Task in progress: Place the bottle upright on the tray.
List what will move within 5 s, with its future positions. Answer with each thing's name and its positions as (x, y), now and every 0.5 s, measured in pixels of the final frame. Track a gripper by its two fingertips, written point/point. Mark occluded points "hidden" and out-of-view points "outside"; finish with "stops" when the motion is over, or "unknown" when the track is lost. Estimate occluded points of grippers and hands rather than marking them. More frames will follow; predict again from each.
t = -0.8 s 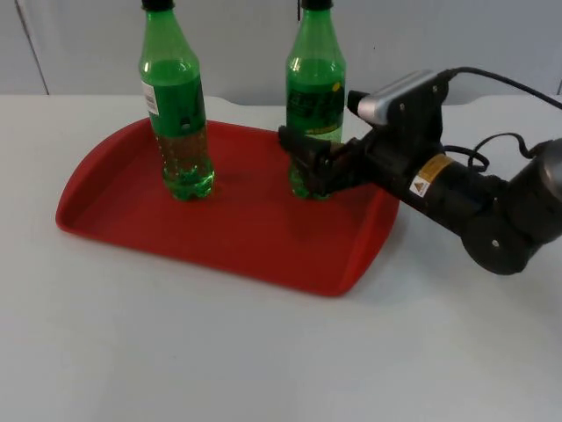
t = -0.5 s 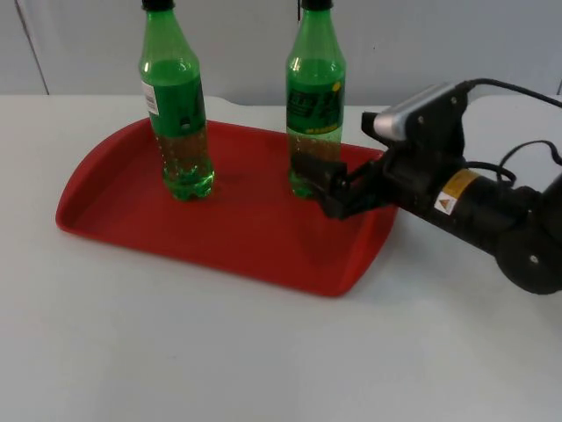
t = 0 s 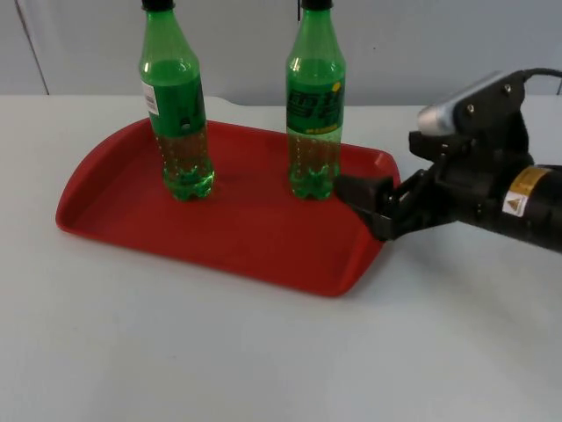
robot's right gripper: (353, 183)/(409, 150) (418, 152)/(485, 129) (480, 141)/outside (421, 173)/(501, 150) (439, 196)/(522, 174) (559, 140)/outside outside outside outside outside outside

